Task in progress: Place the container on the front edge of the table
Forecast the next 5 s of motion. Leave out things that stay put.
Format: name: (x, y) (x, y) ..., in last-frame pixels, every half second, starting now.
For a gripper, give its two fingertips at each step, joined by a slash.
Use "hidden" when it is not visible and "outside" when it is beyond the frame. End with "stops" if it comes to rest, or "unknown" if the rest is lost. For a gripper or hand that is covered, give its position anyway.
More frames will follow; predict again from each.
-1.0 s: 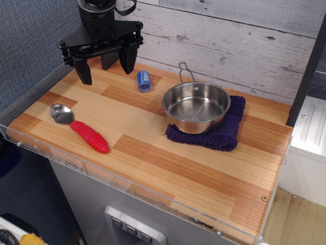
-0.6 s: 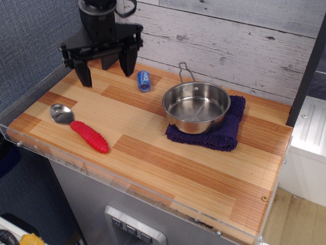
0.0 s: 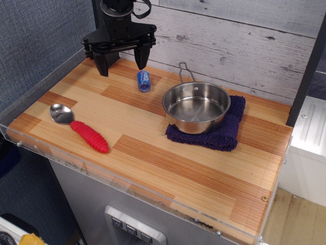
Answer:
small blue container: (144, 81) (144, 81) (141, 82) (141, 77) (141, 72) (145, 67) (158, 94) (170, 140) (196, 187) (210, 190) (225, 192)
black robot gripper: (105, 76)/(142, 69) (117, 81)/(150, 75) (126, 85)/(151, 81) (129, 79)/(149, 75) (132, 73)/(147, 69) (135, 69)/(154, 65) (147, 95)/(170, 92) (160, 139)/(182, 142) (185, 184)/(208, 191) (197, 185)/(223, 193) (208, 186)/(238, 194)

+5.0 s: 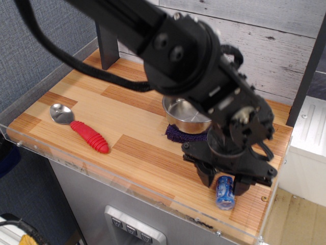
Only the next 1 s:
black robot gripper: (208, 186)/(238, 194) (191, 179)/(234, 190) (190, 152)/(240, 161)

